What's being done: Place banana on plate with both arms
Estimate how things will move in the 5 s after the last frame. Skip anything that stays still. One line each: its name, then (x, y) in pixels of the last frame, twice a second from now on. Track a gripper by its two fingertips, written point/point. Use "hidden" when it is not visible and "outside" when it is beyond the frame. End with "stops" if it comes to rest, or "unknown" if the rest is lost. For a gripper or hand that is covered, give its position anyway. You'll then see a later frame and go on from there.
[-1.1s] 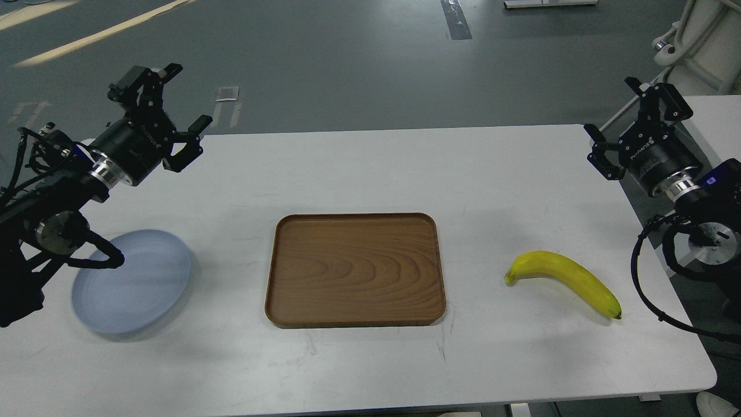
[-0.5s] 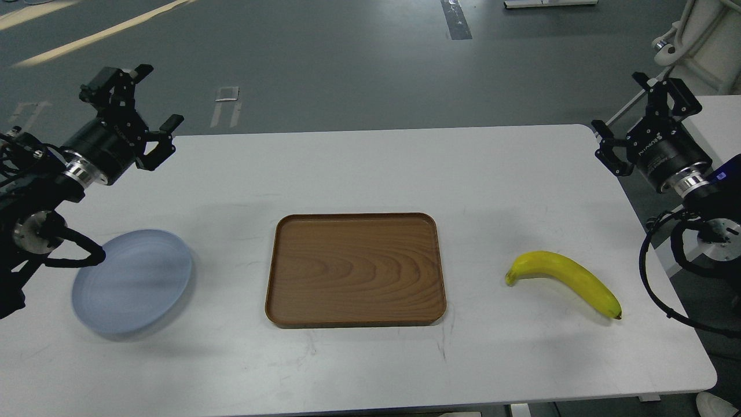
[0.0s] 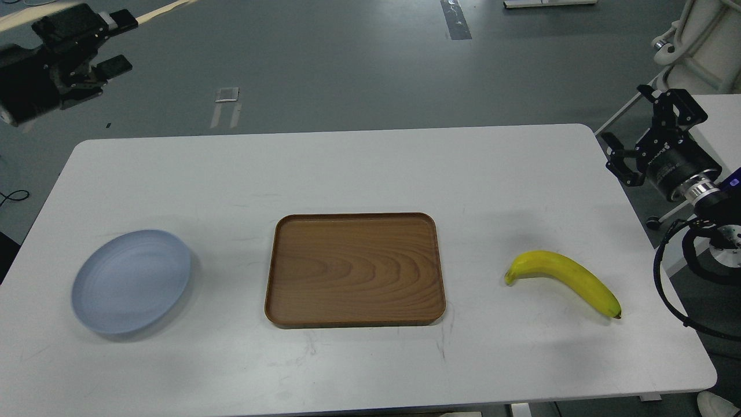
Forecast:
light blue plate: (132, 281) (132, 281) (132, 281) (132, 281) (132, 281) (142, 267) (207, 194) (337, 231) (358, 254) (371, 261) (375, 261)
robot's left gripper: (128, 11)/(127, 54) (90, 220)/(44, 217) (64, 265)/(16, 263) (84, 282)/(48, 283) (83, 281)/(80, 281) (80, 267)/(80, 267) (156, 173)/(156, 173) (306, 194)/(306, 194) (327, 221)/(327, 221) (339, 222)/(331, 217) (368, 201)/(335, 195)
robot's right gripper: (643, 87)/(607, 131) (633, 79)/(596, 123) (628, 79)/(592, 123) (628, 81)/(592, 125) (628, 82)/(592, 126) (623, 83)/(588, 127) (624, 81)/(589, 125) (632, 81)/(596, 126) (634, 82)/(598, 127) (633, 86)/(598, 130) (630, 88)/(596, 132)

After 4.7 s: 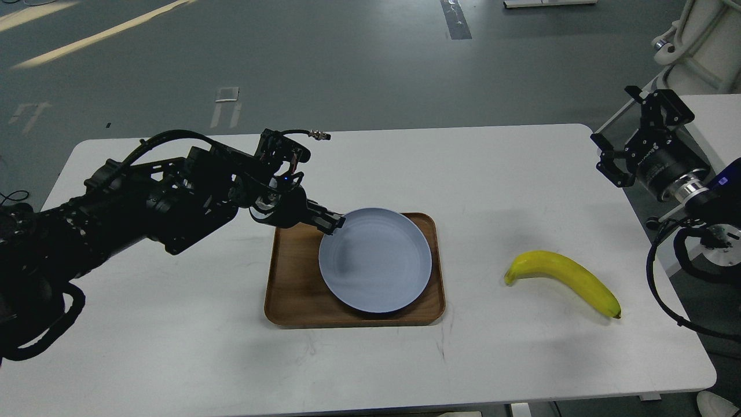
yellow banana: (567, 278) (567, 278) (567, 278) (567, 278) (565, 271) (562, 262) (540, 232) (415, 215) (384, 243) (379, 247) (376, 249)
robot's left gripper: (355, 229)/(323, 211) (327, 94)/(309, 126) (128, 57)/(154, 104) (125, 54)/(152, 102) (124, 55)/(152, 102) (118, 51)/(146, 99) (111, 49)/(140, 97) (110, 46)/(139, 95) (123, 45)/(152, 94) stops
robot's right gripper: (630, 90)/(596, 134) (641, 76)/(606, 122) (612, 73)/(597, 120) (527, 211)/(558, 193) (562, 277)/(588, 244) (557, 282)/(561, 277) (541, 229)/(541, 229) (416, 212)/(416, 212) (384, 245)/(388, 241) (373, 249)/(400, 223) (408, 154)/(441, 151)

